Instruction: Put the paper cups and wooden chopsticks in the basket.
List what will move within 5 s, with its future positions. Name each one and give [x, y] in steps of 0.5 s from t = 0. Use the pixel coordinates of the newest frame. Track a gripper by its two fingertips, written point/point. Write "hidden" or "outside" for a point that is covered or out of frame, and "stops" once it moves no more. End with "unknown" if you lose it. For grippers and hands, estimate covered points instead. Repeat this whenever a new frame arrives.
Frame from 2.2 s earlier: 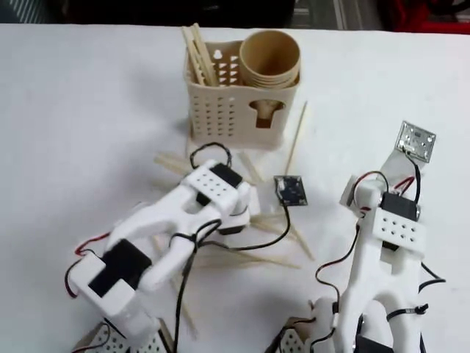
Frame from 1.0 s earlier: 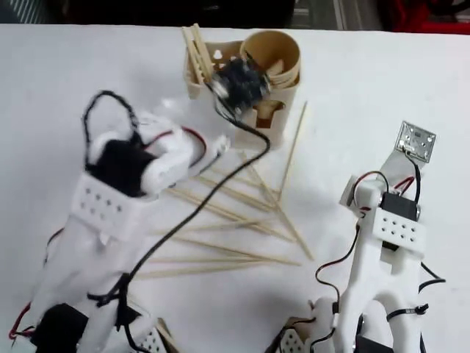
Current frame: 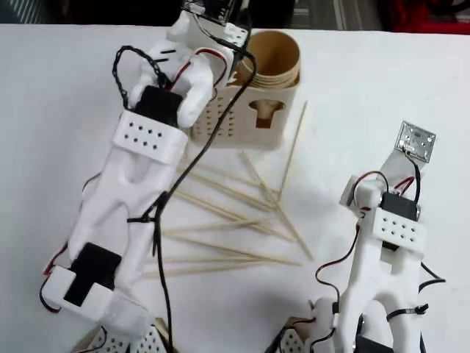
wooden chopstick: [229, 214] [229, 214] [229, 214] [229, 214] [229, 214] [227, 214] [223, 208] [219, 185] [222, 135] [229, 91] hidden
wooden chopstick: [278, 206] [278, 206] [278, 206] [278, 206] [278, 206] [278, 204] [281, 201] [283, 199] stops
wooden chopstick: [209, 227] [209, 227] [209, 227] [209, 227] [209, 227] [207, 223] [204, 214] [200, 209] stops
wooden chopstick: [216, 209] [216, 209] [216, 209] [216, 209] [216, 209] [215, 213] [212, 218] stops
left gripper: [211, 47]/[217, 49] [195, 66]/[222, 75] [206, 121]/[228, 136] [217, 176]/[233, 197] [230, 210]/[240, 234] [236, 207]/[243, 223] [234, 201]/[237, 207] [229, 177]/[232, 183] [225, 130]/[229, 134] [222, 77]/[228, 80] [208, 45]/[215, 46]

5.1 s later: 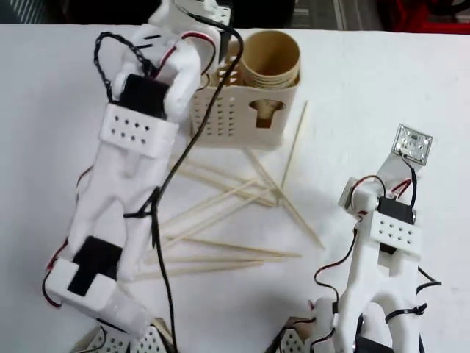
wooden chopstick: [293, 152] [293, 152] [293, 152] [293, 152] [293, 152] [296, 153] [298, 155] [300, 159] [300, 167] stops
wooden chopstick: [284, 199] [284, 199] [284, 199] [284, 199] [284, 199] [291, 201] [298, 203] [313, 203] [329, 197] [309, 181] [311, 183]
wooden chopstick: [210, 221] [210, 221] [210, 221] [210, 221] [209, 224] [209, 228] [210, 233] stops
left gripper: [206, 38]/[212, 40] [191, 46]/[232, 54] [147, 82]/[190, 88] [99, 121]/[140, 123] [95, 158]/[133, 158] [102, 169]/[137, 169] [108, 179]/[142, 180] [112, 186]/[145, 188] stops
right gripper: [372, 203]/[360, 199] [372, 203]/[360, 199] [358, 196]/[342, 195] [335, 185]/[314, 187] [305, 184]/[279, 188] [306, 183]/[287, 185] [307, 182]/[295, 183] [317, 180]/[311, 181] [334, 176]/[324, 178] [321, 168]/[296, 172] [316, 174]/[297, 177]

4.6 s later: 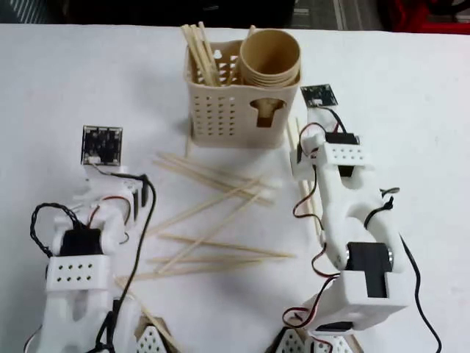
wooden chopstick: [300, 169] [302, 169] [307, 159] [303, 164] [303, 164] [303, 162] [306, 161] stops
wooden chopstick: [309, 181] [311, 184] [314, 188] [314, 191] [314, 191] [314, 191] [317, 191] stops
right gripper: [322, 168]/[296, 172] [315, 176]/[297, 179] [316, 174]/[310, 176] [326, 169]/[305, 172] [323, 170]/[304, 173] [317, 172]/[303, 175] [317, 174]/[306, 176] [317, 175]/[302, 178] [316, 176]/[302, 178] [323, 171]/[310, 174] [329, 169]/[311, 172]

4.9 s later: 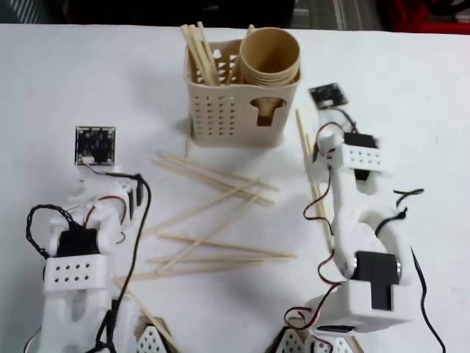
wooden chopstick: [319, 193] [317, 193] [319, 194] [318, 194] [317, 194] [319, 194] [326, 180] [334, 162] [342, 144] [295, 82] [257, 46]
right gripper: [332, 166]/[313, 170] [317, 178]/[304, 181] [320, 181]/[314, 182] [330, 171]/[315, 173] [318, 177]/[306, 180] [319, 180]/[313, 182] [327, 170]/[321, 172] [335, 157]/[329, 159] [344, 144]/[338, 146] [298, 79]/[291, 81] [268, 53]/[259, 56]

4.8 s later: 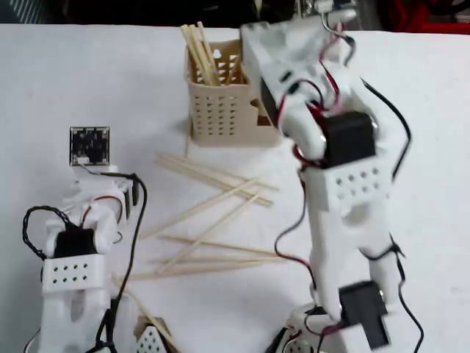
wooden chopstick: [267, 44] [243, 49] [218, 55] [198, 59] [198, 59] [198, 59] [198, 59] [198, 59] [198, 59] [198, 59] hidden
wooden chopstick: [201, 208] [201, 208] [201, 208] [201, 208] [201, 208] [201, 210] [203, 211] [210, 204] [218, 179] [213, 124] [197, 40]
wooden chopstick: [210, 232] [210, 232] [210, 232] [210, 232] [210, 232] [210, 232] [210, 226] [214, 208] [221, 182] [215, 126] [199, 41]
left gripper: [103, 187]/[136, 187] [98, 186]/[131, 185] [94, 185]/[127, 183] [89, 184]/[122, 181] [85, 184]/[118, 179] [82, 184]/[115, 178] [82, 184]/[115, 178] [82, 184]/[115, 178] [82, 184]/[114, 177] stops
right gripper: [270, 40]/[264, 42] [264, 73]/[252, 77] [258, 105]/[240, 112] [248, 141]/[227, 151] [223, 192]/[210, 207] [207, 224]/[200, 243] [205, 216]/[199, 230] [210, 203]/[207, 209] [224, 179]/[220, 185] [222, 127]/[218, 132] [201, 41]/[195, 44]

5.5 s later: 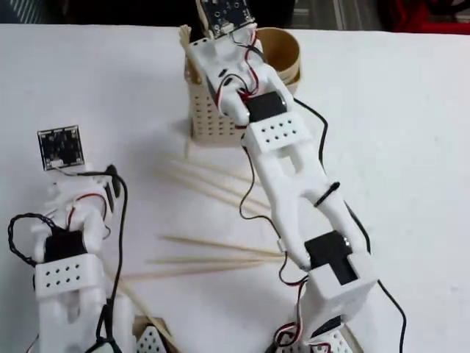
wooden chopstick: [207, 40] [194, 66] stops
wooden chopstick: [209, 41] [191, 72] stops
wooden chopstick: [228, 246] [228, 246] [228, 246] [228, 246] [228, 246] [228, 246] [228, 248] [226, 243] [223, 218] [220, 166] [219, 116]
wooden chopstick: [214, 260] [214, 260] [214, 260] [214, 260] [214, 260] [214, 260] [214, 260] [214, 250] [213, 224] [211, 174] [213, 126]
wooden chopstick: [192, 271] [192, 271] [192, 271] [192, 271] [192, 271] [192, 271] [192, 269] [192, 259] [192, 235] [190, 192] [197, 151]
left gripper: [82, 184]/[113, 174] [82, 184]/[113, 174] [99, 177]/[129, 172] [133, 175]/[159, 182] [186, 220]/[202, 242] [207, 242]/[219, 270] [218, 243]/[227, 269] [222, 240]/[226, 255] [219, 219]/[222, 225] [210, 172]/[214, 177] [211, 126]/[217, 131]
right gripper: [211, 40]/[202, 43] [239, 50]/[217, 57] [315, 118]/[291, 122] [349, 179]/[324, 181] [361, 210]/[336, 205] [364, 215]/[339, 209] stops

